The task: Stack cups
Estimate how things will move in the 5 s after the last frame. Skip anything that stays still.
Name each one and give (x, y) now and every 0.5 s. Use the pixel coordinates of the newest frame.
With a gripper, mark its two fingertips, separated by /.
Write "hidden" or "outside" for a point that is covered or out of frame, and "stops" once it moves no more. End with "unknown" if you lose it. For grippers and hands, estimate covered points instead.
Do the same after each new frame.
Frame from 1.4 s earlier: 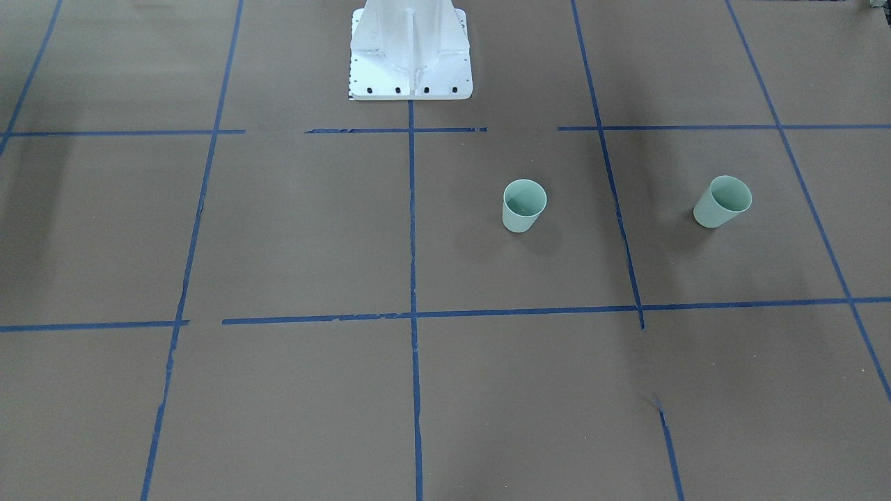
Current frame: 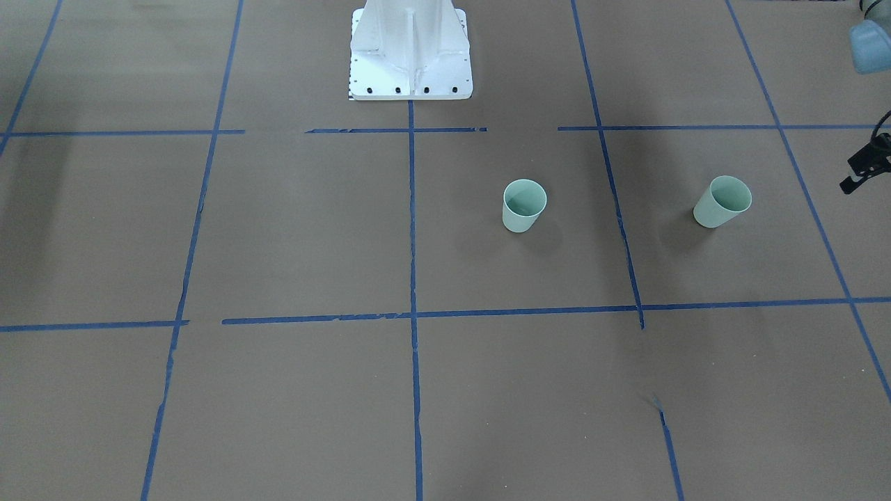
mint green cup: (723, 202) (723, 202) (723, 202) (723, 202) (720, 200) (707, 199) (652, 197) (597, 195) (546, 194) (538, 196) (531, 198)
robot's left gripper: outside/(846, 190) (827, 207)/(781, 206) (785, 206)/(741, 204) (773, 199)/(732, 197) (747, 199)/(743, 199) (738, 191)/(737, 191) (696, 189)/(695, 189) (591, 179)/(590, 179) (567, 182)/(566, 182) (558, 178)/(557, 178) (555, 174)/(551, 175)

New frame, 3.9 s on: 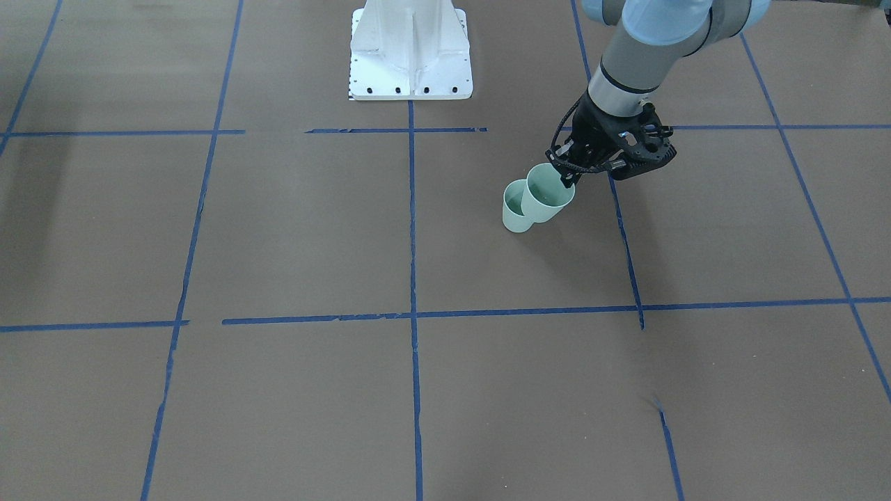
mint green cup: (547, 193) (539, 195) (531, 197) stops
robot's left gripper: (568, 182)/(566, 183) (559, 178)/(558, 178) (555, 174)/(551, 175) (567, 168)/(539, 176) (624, 177)/(575, 181) (798, 190)/(739, 184) outside outside stops

